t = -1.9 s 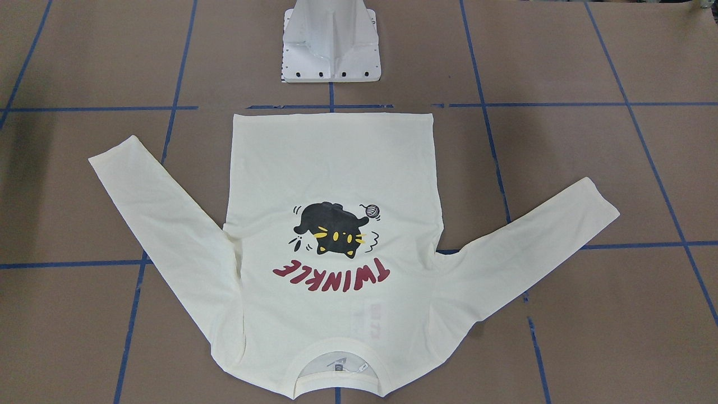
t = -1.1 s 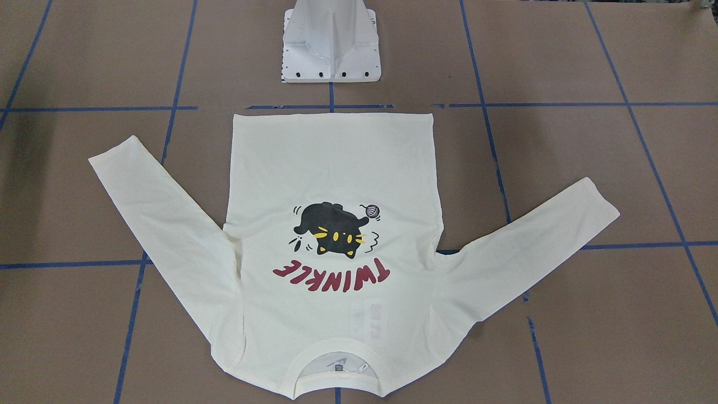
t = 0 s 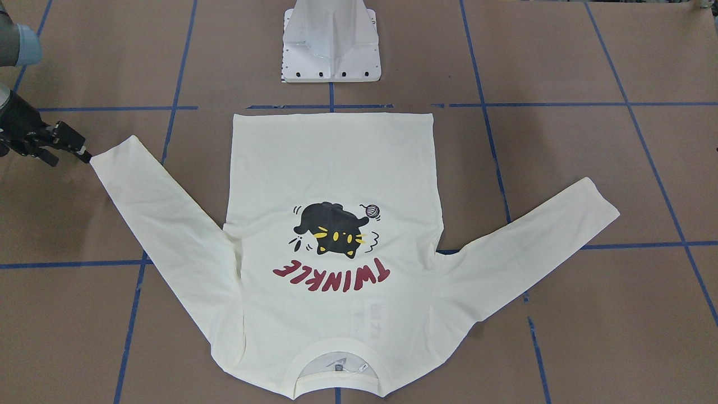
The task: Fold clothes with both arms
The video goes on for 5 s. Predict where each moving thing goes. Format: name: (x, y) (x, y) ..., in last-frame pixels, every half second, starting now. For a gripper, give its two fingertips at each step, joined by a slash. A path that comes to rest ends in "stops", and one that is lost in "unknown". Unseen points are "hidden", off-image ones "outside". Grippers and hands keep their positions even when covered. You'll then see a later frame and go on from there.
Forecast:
cream long-sleeved shirt with cat print: (338, 255) (338, 255) (338, 255) (338, 255) (338, 255) (339, 255) (346, 256) (353, 258) stops
robot's left gripper: outside outside outside/(717, 155) outside/(717, 155) outside/(717, 155) outside/(717, 155) outside/(717, 155) outside/(714, 155) outside/(710, 155) outside/(699, 154) (696, 175)/(656, 168)
robot's right gripper: (90, 161)/(59, 164) (109, 157)/(81, 156) (107, 158)/(82, 156) (106, 161)/(84, 159) (103, 162)/(92, 161) (103, 159)/(103, 159) (172, 164)/(172, 164) (310, 195)/(309, 195) (427, 230)/(427, 230) (459, 233)/(448, 231) (469, 226)/(426, 221)

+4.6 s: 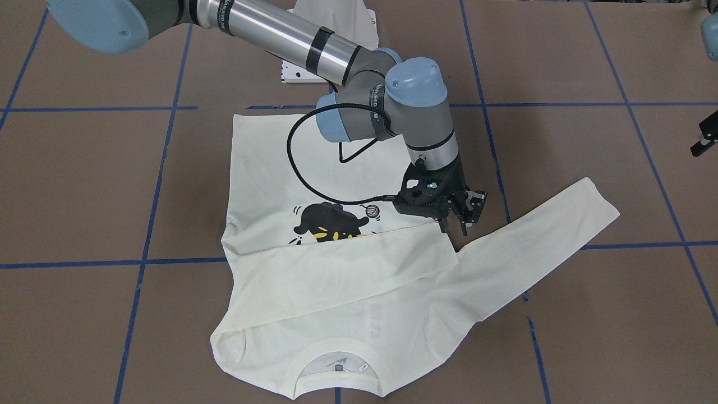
cream long-sleeved shirt with cat print: (359, 258) (359, 258) (359, 258) (359, 258) (359, 258) (359, 258) (358, 258) (356, 259) (353, 259) (349, 259) (342, 258)
robot's left gripper: outside/(694, 154) (690, 179)/(651, 174) (682, 198)/(646, 196) (666, 204)/(636, 204) (639, 212)/(614, 213) (627, 215)/(602, 215) (617, 216)/(601, 216) (599, 214)/(598, 214) (577, 206)/(576, 206) (474, 204)/(473, 204) (318, 209)/(317, 209)
robot's right gripper: (464, 233)/(448, 231) (452, 225)/(409, 219) (306, 214)/(272, 208) (181, 218)/(155, 208) (158, 217)/(132, 206) (159, 216)/(132, 206) (162, 216)/(135, 206) (172, 215)/(145, 205) (178, 213)/(149, 205) (137, 202)/(109, 196) (79, 184)/(51, 183)

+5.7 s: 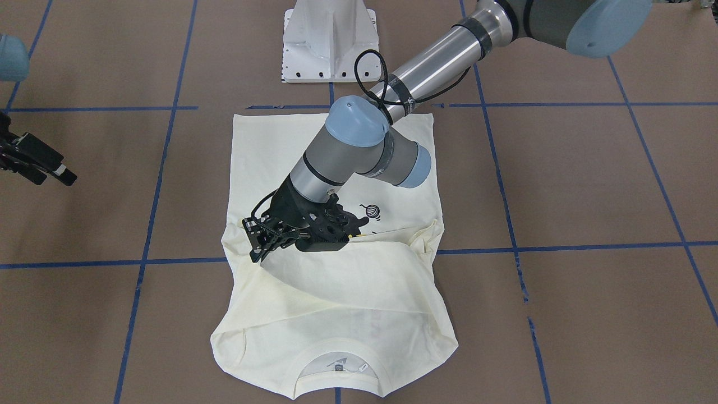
robot's left gripper: (255, 258)/(254, 258) (273, 259)/(254, 261) (340, 227)/(311, 227) (422, 228)/(395, 224) (472, 232)/(443, 226) (487, 237)/(457, 231) (490, 240)/(460, 235) stops
robot's right gripper: (73, 182)/(45, 182) (77, 184)/(49, 183) (158, 183)/(130, 179) (247, 160)/(218, 154) (277, 120)/(246, 113) (263, 113)/(236, 103) (253, 114)/(230, 103) (253, 116)/(232, 104) (250, 119)/(232, 109) (246, 123)/(229, 113) (242, 124)/(233, 119)

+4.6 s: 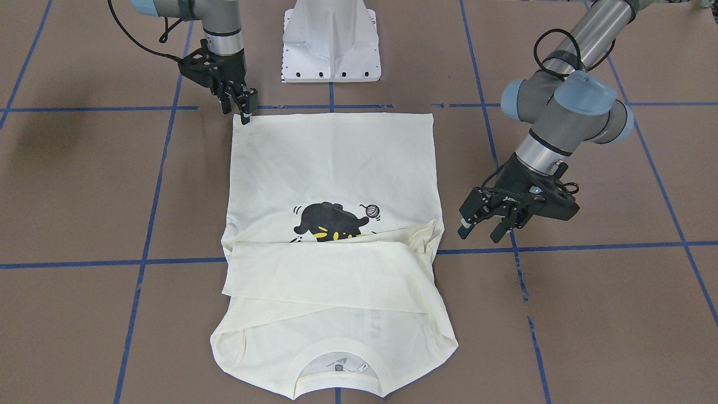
cream long-sleeved shirt with cat print: (333, 256) (333, 255) (333, 255) (333, 255) (333, 255) (333, 255) (333, 255) (333, 255) (333, 255) (333, 249) (333, 233)
robot's left gripper: (491, 241)/(461, 237) (491, 241)/(461, 237) (487, 226)/(458, 221) (450, 158)/(422, 155) (437, 119)/(411, 127) (435, 116)/(412, 125) (437, 118)/(416, 127) (436, 119)/(417, 127) (435, 119)/(420, 126) (426, 120)/(425, 120) (418, 104)/(417, 105)
robot's right gripper: (246, 124)/(228, 114) (240, 123)/(235, 120) (243, 115)/(242, 114) (245, 110)/(244, 110) (244, 111)/(243, 110) (243, 111)/(242, 110) (243, 111)/(242, 111) (242, 111)/(242, 110) (242, 111)/(241, 111) (243, 111)/(242, 110) (239, 106)/(238, 105)

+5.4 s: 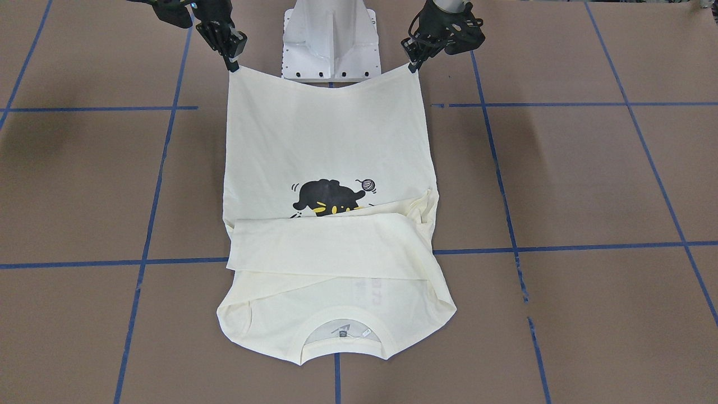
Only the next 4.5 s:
cream long-sleeved shirt with cat print: (332, 220) (333, 240) (335, 257) (336, 264) (338, 270) stops
robot's left gripper: (412, 72)/(411, 72) (412, 97)/(411, 97) (449, 179)/(448, 179) (465, 229)/(464, 229) (466, 283)/(465, 283) (457, 300)/(456, 300) (458, 303)/(456, 305) (461, 290)/(441, 299) (459, 259)/(439, 265) (461, 245)/(442, 248)
robot's right gripper: (235, 73)/(234, 73) (234, 99)/(233, 99) (227, 184)/(226, 183) (213, 256)/(212, 256) (216, 291)/(215, 290) (218, 302)/(217, 301) (221, 303)/(219, 301) (243, 296)/(220, 285) (229, 240)/(207, 227) (235, 204)/(215, 193)

